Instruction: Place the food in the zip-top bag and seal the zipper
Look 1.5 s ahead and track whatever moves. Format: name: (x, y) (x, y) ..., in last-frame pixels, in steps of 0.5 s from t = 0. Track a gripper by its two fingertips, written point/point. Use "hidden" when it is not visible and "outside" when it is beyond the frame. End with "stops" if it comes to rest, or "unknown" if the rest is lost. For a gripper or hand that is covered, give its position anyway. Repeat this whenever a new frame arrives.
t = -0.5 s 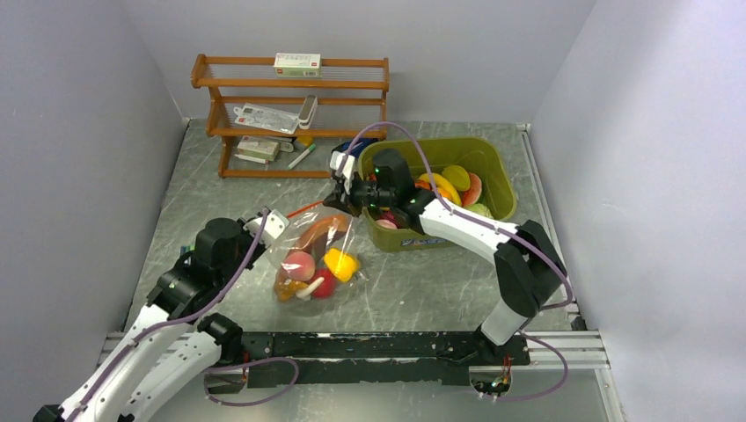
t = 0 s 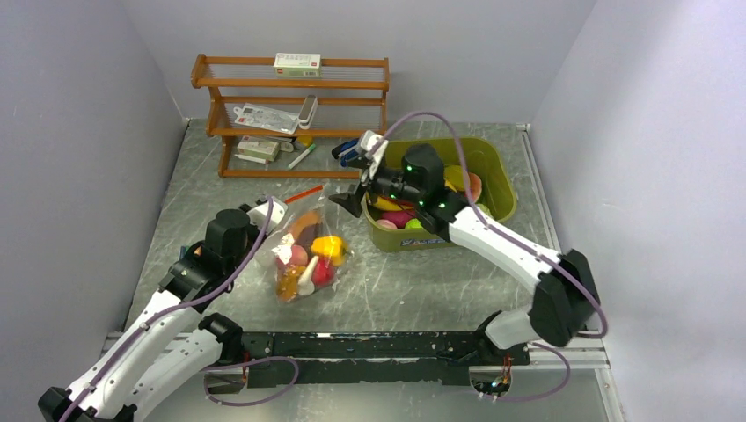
robot's left gripper: (242, 220)/(254, 228) (227, 192)/(268, 206) (245, 193)/(282, 197) (249, 212)/(282, 211)
robot's right gripper: (330, 196)/(346, 164) (358, 192)/(387, 178) (400, 173)/(436, 173) (409, 185)/(445, 190)

